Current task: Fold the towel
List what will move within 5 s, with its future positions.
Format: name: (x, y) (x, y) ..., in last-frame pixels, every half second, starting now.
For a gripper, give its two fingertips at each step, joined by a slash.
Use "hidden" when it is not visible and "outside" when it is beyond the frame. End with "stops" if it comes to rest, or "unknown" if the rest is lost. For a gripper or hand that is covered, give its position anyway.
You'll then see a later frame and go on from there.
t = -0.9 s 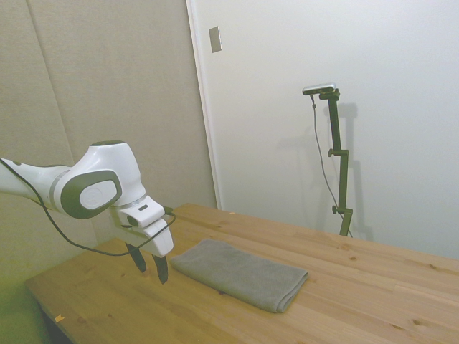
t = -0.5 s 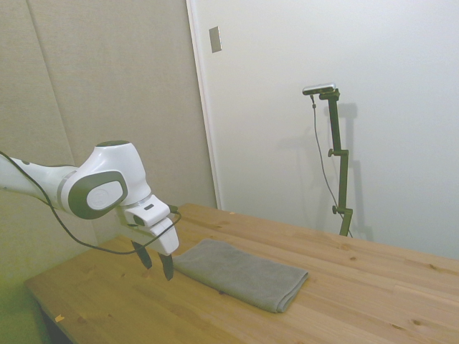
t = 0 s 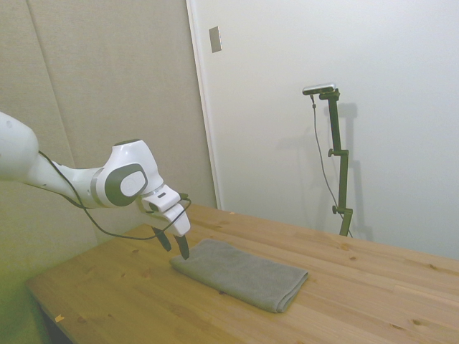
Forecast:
gray towel: (240, 274) (240, 274) (240, 274) (240, 274) (240, 274) (241, 274) (242, 273) (243, 270) (245, 266) (252, 268) (260, 277)
gripper: (187, 255)/(171, 248) (194, 245)/(180, 243) (199, 249)/(186, 250) (204, 252)/(192, 254) (209, 253)/(197, 255) (206, 256)/(198, 257) (204, 258)/(200, 258) (207, 249)/(206, 249) (219, 237)/(218, 237) (236, 238)/(235, 238) (251, 258)/(251, 258)

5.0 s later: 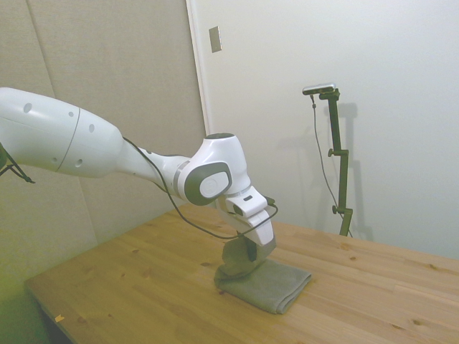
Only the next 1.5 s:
gripper: (251, 258)/(251, 258) (259, 267)/(259, 267) (262, 258)/(254, 251) (235, 240)/(223, 232)

